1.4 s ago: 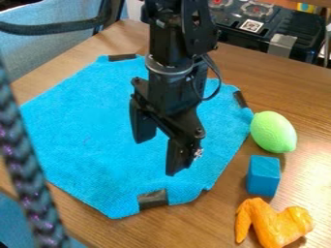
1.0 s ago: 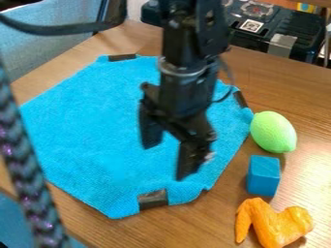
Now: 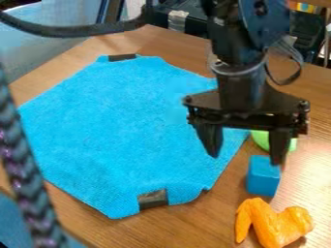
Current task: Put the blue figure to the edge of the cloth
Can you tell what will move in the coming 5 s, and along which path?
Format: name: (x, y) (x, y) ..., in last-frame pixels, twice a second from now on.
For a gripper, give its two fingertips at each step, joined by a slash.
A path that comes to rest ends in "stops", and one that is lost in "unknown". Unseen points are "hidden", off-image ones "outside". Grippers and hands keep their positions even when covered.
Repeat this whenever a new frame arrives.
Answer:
blue cube: (263, 176) (263, 176) (263, 176) (263, 170) (259, 171) (259, 171) (259, 171) (257, 171) (254, 170) (239, 164) (211, 140)
black robot gripper: (215, 157)/(276, 165) (237, 172)/(298, 182) (253, 173)/(314, 184) (256, 167)/(313, 178) (252, 165)/(311, 178) (249, 162)/(309, 174) (240, 166)/(298, 176) (237, 168)/(285, 176) (237, 170)/(273, 174) (221, 163)/(257, 167) (194, 138)/(228, 139)

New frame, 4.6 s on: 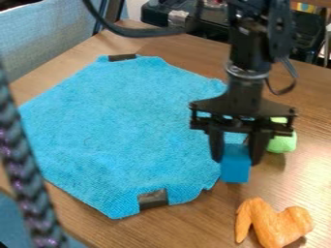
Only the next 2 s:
blue cube: (236, 163) (205, 134) (210, 91) (209, 92) (207, 98)
black robot gripper: (218, 162)/(253, 165) (188, 132)/(222, 132) (195, 90)/(226, 87) (195, 92)/(223, 91) (187, 101)/(226, 98)

